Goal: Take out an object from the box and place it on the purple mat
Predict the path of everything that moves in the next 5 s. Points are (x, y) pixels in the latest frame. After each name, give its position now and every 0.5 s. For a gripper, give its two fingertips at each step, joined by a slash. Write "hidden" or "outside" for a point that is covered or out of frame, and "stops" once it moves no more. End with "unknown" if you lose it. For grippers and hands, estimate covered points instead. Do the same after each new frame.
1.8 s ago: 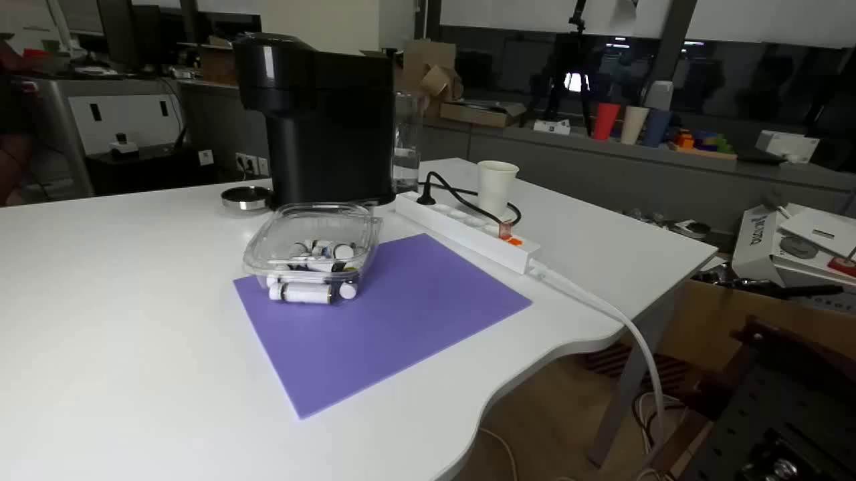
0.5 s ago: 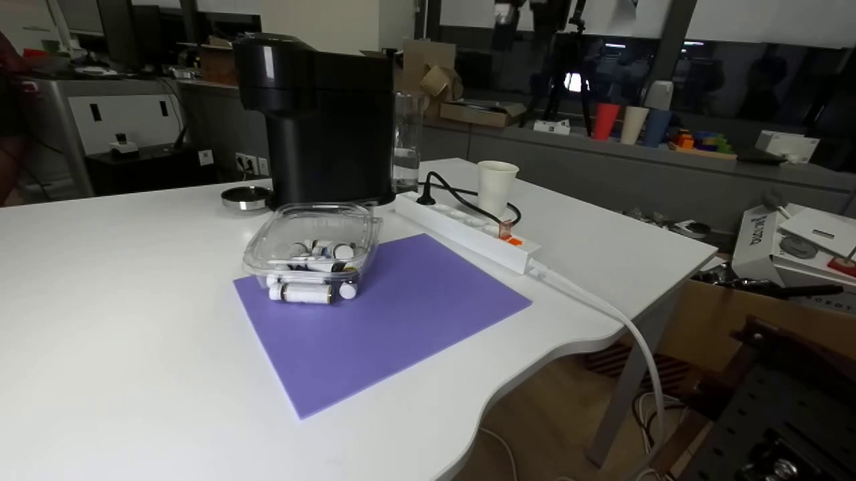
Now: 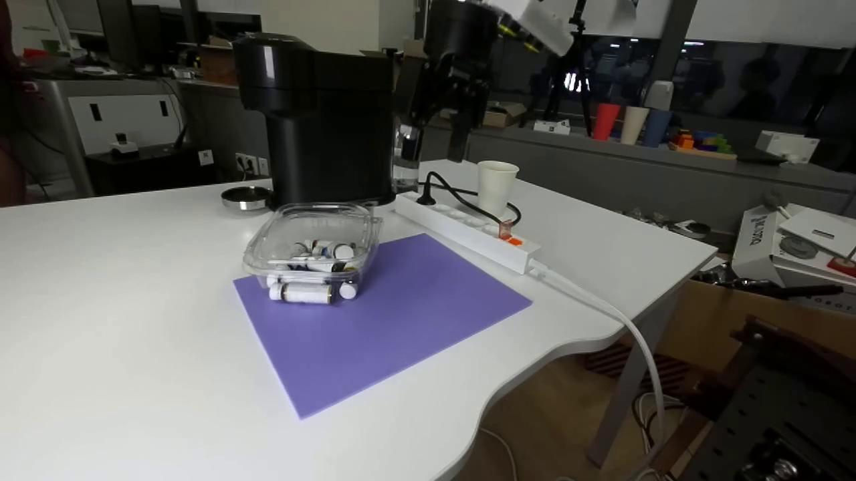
clear plastic lid: (312, 237) (312, 237) (312, 237) (312, 237) (312, 237) (312, 236) (309, 231) (299, 216) (274, 198) (227, 195) (187, 238)
gripper: (452, 162)/(412, 163) (422, 194)/(382, 199) (428, 197)/(388, 202) (427, 217)/(388, 220) (391, 216)/(351, 214) (382, 212)/(343, 209) (369, 211)/(330, 204) (353, 198)/(315, 182) (330, 173)/(292, 144) (280, 168)/(243, 141) (289, 174)/(262, 168)

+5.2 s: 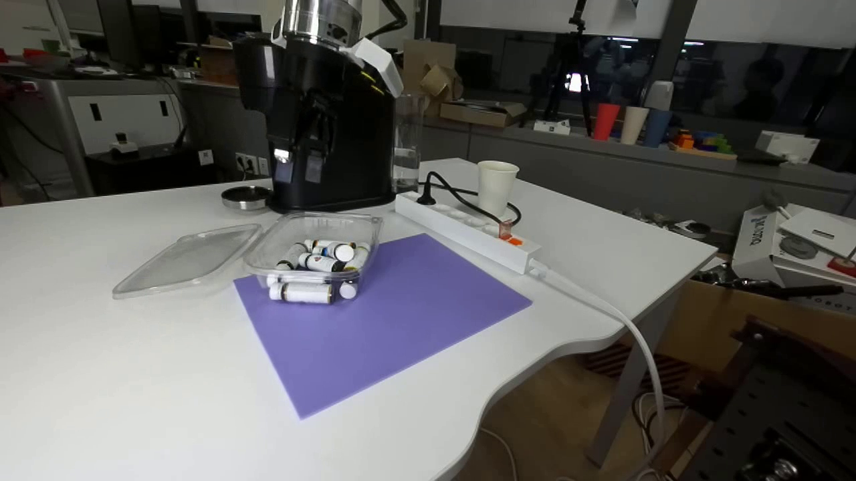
clear plastic lid: (189, 259) (189, 259) (189, 259) (189, 259) (190, 254) (195, 245) (202, 239) stops
gripper: (313, 184)/(288, 186) (343, 207)/(309, 224) (373, 221)/(329, 246) (403, 243)/(366, 265) (389, 252)/(347, 276) (350, 235)/(294, 259) (351, 220)/(297, 240) (359, 225)/(305, 244) (356, 229)/(301, 249) (353, 247)/(318, 261) (345, 250)/(333, 255)

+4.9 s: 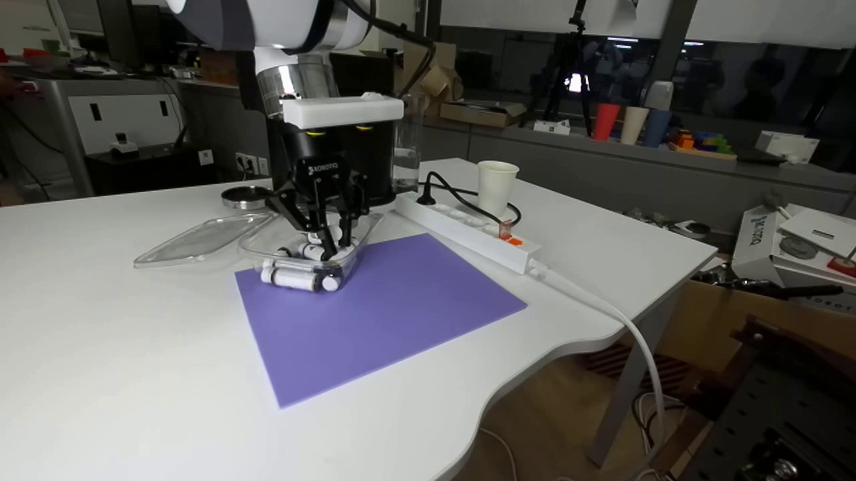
white tube with dark band: (325, 235) (320, 237) (297, 242) (284, 243) (284, 246) (285, 246) (287, 245) stops
gripper: (346, 249)/(333, 255) (337, 246)/(332, 249) (338, 224)/(326, 229) (362, 231)/(322, 247) (370, 237)/(318, 257) (367, 240)/(317, 260) (346, 239)/(306, 260) (361, 238)/(344, 257) (359, 239)/(347, 258) (358, 245)/(339, 266) (362, 248)/(336, 272)

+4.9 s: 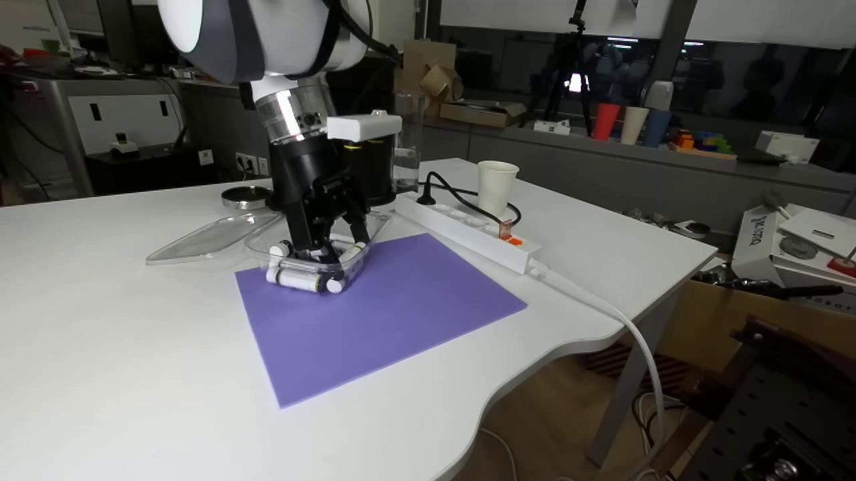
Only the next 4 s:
white tube with yellow band: (349, 254) (351, 252) (353, 246) (355, 219) (377, 188) (408, 210) (422, 252) (422, 278) (421, 282)
gripper: (363, 249)/(337, 273) (364, 245)/(335, 270) (367, 243)/(336, 268) (368, 208)/(334, 229) (392, 168)/(355, 183) (429, 203)/(390, 217) (442, 242)/(402, 259) (445, 265)/(402, 281) (444, 254)/(398, 270)

